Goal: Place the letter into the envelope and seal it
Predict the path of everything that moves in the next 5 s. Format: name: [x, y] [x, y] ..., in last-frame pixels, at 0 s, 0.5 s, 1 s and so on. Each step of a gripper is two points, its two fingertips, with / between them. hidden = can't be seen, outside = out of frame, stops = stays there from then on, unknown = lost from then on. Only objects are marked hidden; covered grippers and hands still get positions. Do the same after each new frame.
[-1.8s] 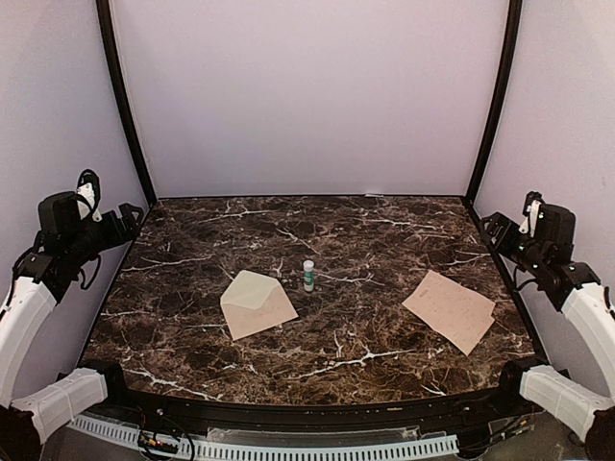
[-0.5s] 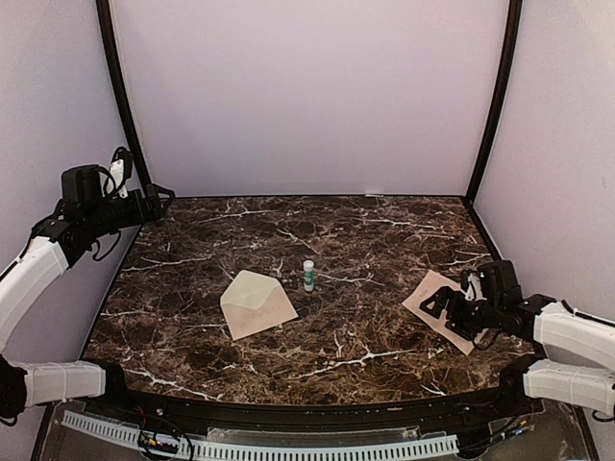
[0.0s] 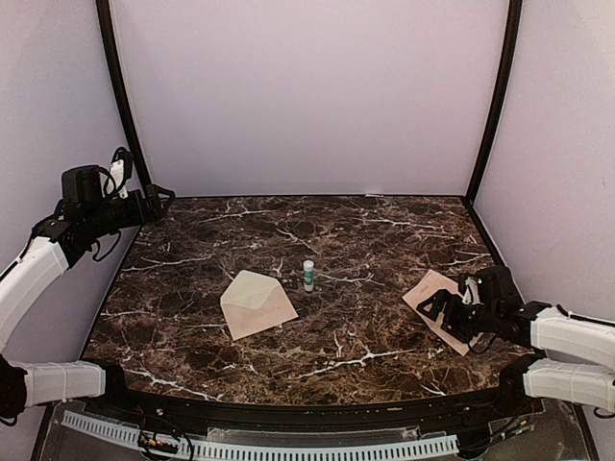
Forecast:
lined letter sheet with cream back: [447, 310] [427, 312] [404, 315] [404, 313] [404, 313] [404, 313] [395, 314] [390, 313] [388, 311] [385, 309] [382, 304]
tan paper sheet: [448, 312] [428, 313] [403, 314] [402, 312] [402, 312] [402, 312] [399, 312] stops
robot's left gripper: [145, 202]/[174, 195] [146, 203]/[174, 196] [148, 204]/[176, 198] [187, 222]/[211, 216] [265, 272]/[290, 268] [335, 312]/[355, 310] [348, 320]/[367, 319] [350, 326]/[368, 327] [353, 327]/[368, 326] [360, 329]/[372, 328] [361, 329]/[373, 328]
robot's right gripper: [419, 307]/[442, 325] [394, 309]/[417, 325] [356, 307]/[383, 322] [365, 277]/[396, 287] [406, 290]/[434, 301] [415, 306]/[441, 318] [409, 312]/[433, 322] [408, 312]/[428, 322] [409, 314]/[427, 323] [405, 315]/[416, 323] [407, 315]/[409, 317]

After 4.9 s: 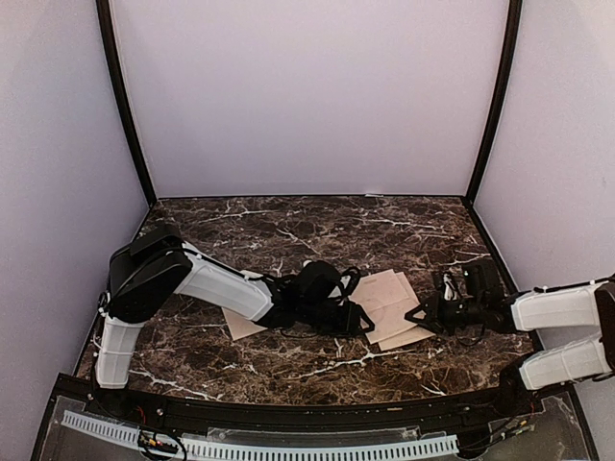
lined letter sheet with cream back: [381, 305] [382, 298] [389, 284] [374, 270] [325, 279] [322, 290] [324, 290] [319, 288] [314, 286] [304, 253] [303, 243]
robot's left gripper: [361, 329]/[372, 328] [361, 328]/[374, 327] [341, 277]/[366, 279] [283, 259]/[307, 265] [264, 251]/[282, 263] [266, 256]/[276, 267] [266, 255]/[280, 266] [279, 267]/[282, 275] [278, 269]/[278, 269] [267, 251]/[267, 251] [266, 237]/[266, 237]
robot's right gripper: [407, 316]/[410, 318] [409, 308]/[409, 308] [410, 295]/[410, 295] [386, 268]/[387, 268] [353, 285]/[353, 284] [356, 298]/[356, 298] [360, 299]/[359, 298] [362, 297]/[362, 297] [361, 298]/[360, 297] [350, 285]/[348, 273] [342, 257]/[342, 253]

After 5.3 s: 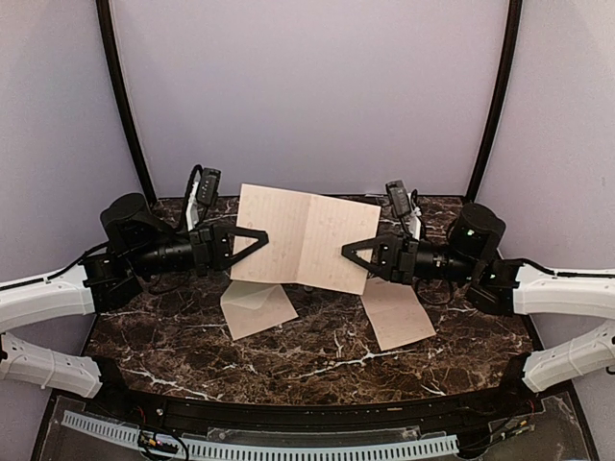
lined letter sheet with cream back: [304, 239] [306, 241] [331, 225] [330, 239] [312, 246] [314, 261] [331, 266] [333, 264] [334, 261] [329, 253] [330, 254]
robot's left gripper: [266, 237]/[266, 237] [269, 239]/[269, 239] [238, 222]/[243, 227] [229, 228]/[245, 224] [277, 253]/[280, 260] [296, 252]/[294, 265] [308, 255]/[305, 265] [309, 258]/[307, 260] [308, 259]/[308, 259] [299, 253]/[298, 253] [300, 253]/[300, 253]
robot's right gripper: [343, 251]/[343, 249] [343, 247]/[343, 247] [363, 236]/[363, 236] [368, 250]/[367, 250] [353, 250]/[353, 250] [342, 258]/[342, 257] [340, 262]/[339, 261] [340, 262]/[339, 262] [346, 261]/[342, 254] [385, 250]/[372, 233] [343, 264]/[339, 252]

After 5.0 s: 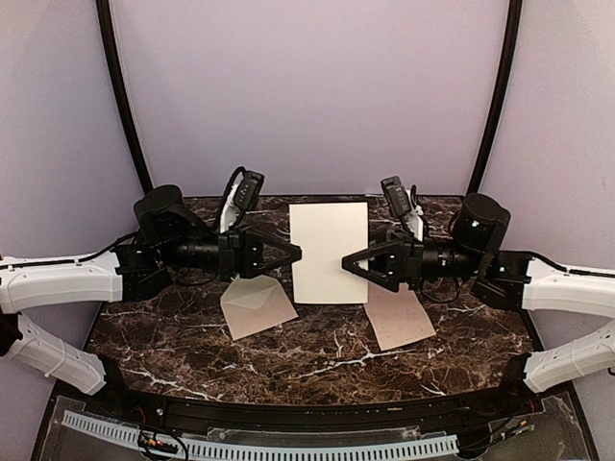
lined letter sheet with cream back: [330, 254] [331, 247] [333, 241] [333, 250] [337, 261] [348, 259] [360, 257] [365, 259] [368, 263] [372, 263] [376, 264]
tan envelope with cream flap: [257, 305] [257, 305] [257, 305] [257, 305] [257, 305] [257, 305] [257, 305] [257, 305] [257, 305] [266, 303] [273, 305]
robot's left gripper: [300, 253]/[300, 253] [303, 260]/[301, 265] [304, 271]/[302, 276] [306, 250]/[305, 258] [302, 240]/[302, 242] [281, 238]/[287, 242] [214, 286]/[235, 279] [207, 315]/[231, 303] [217, 306]/[237, 296] [235, 289]/[252, 282] [250, 282]/[265, 276]
robot's right gripper: [343, 264]/[339, 252] [336, 244]/[336, 243] [337, 240]/[337, 240] [336, 252]/[336, 251] [335, 269]/[335, 269] [340, 262]/[340, 261] [361, 257]/[361, 257] [368, 258]/[368, 258] [369, 263]/[370, 263] [373, 265]/[373, 265] [379, 264]/[379, 264]

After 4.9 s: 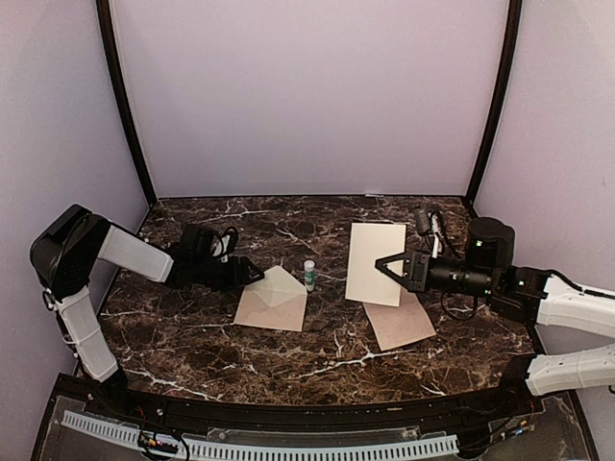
lined letter sheet with cream back: [376, 263] [375, 268] [375, 272] [375, 275] [379, 265] [370, 274] [355, 299] [332, 320] [308, 320] [303, 319] [301, 319]
tan envelope with cream flap: [273, 302] [275, 319] [278, 336] [278, 353] stops
robot's left gripper: [247, 282]/[262, 276] [266, 282]/[280, 279] [287, 295]/[300, 297] [294, 315]/[305, 319] [265, 269]/[282, 273] [223, 317]/[244, 313] [223, 337]/[242, 330] [226, 345]/[243, 339] [258, 319]/[263, 320] [275, 328]/[275, 329] [277, 327]/[277, 327]
robot's right gripper: [377, 263]/[378, 263] [380, 265]/[380, 265] [379, 269]/[379, 269] [376, 275]/[377, 275] [382, 263]/[382, 264] [371, 274]/[371, 274] [356, 298]/[356, 298] [332, 320]/[332, 320] [310, 322]/[310, 322] [304, 321]/[304, 321] [301, 322]/[302, 322]

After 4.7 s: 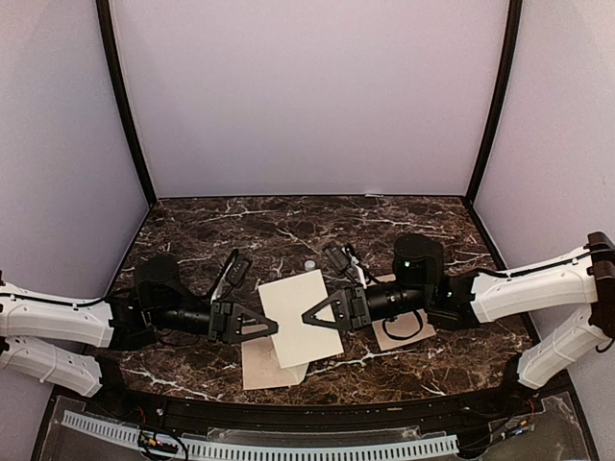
lined letter sheet with cream back: [301, 319] [301, 319] [301, 318] [304, 319] [313, 323] [320, 327] [316, 336] [312, 345] [305, 349] [300, 348] [300, 348]
robot's left gripper: [277, 328]/[277, 329] [278, 328]/[278, 328] [278, 327]/[278, 327] [279, 327]/[279, 327] [266, 322]/[272, 322] [233, 348]/[246, 342] [234, 354]/[247, 348] [238, 356]/[251, 351] [242, 352]/[254, 348] stops
robot's right gripper: [304, 320]/[304, 320] [299, 326]/[300, 326] [293, 326]/[294, 326] [292, 326]/[292, 326] [300, 320]/[301, 320] [311, 335]/[312, 335] [308, 343]/[308, 343] [313, 350]/[314, 351] [310, 349]/[311, 349] [308, 349]/[308, 349] [305, 347]/[305, 347]

